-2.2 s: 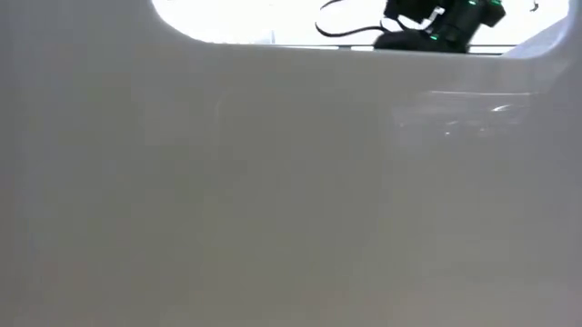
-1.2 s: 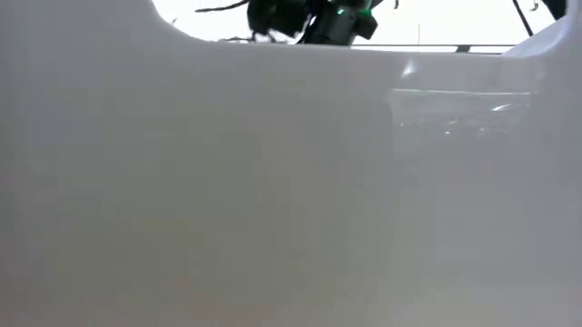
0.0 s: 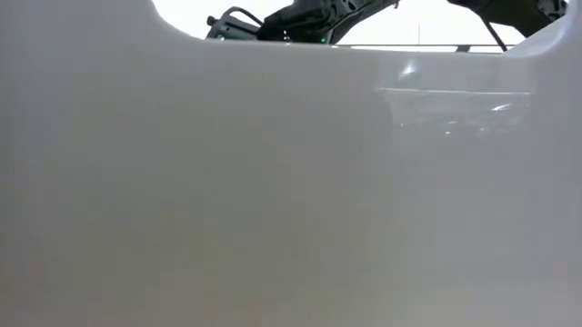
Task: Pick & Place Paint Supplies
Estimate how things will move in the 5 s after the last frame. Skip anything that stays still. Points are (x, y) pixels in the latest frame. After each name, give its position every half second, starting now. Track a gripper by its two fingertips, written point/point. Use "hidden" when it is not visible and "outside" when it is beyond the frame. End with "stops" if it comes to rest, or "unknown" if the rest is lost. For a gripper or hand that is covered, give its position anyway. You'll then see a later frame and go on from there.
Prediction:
right gripper: (232, 136)/(250, 141) (233, 136)/(248, 141) (232, 128)/(242, 133) (219, 86)/(226, 94) (307, 41)/(309, 53) (389, 38)/(390, 49) (407, 31)/(406, 42) stops

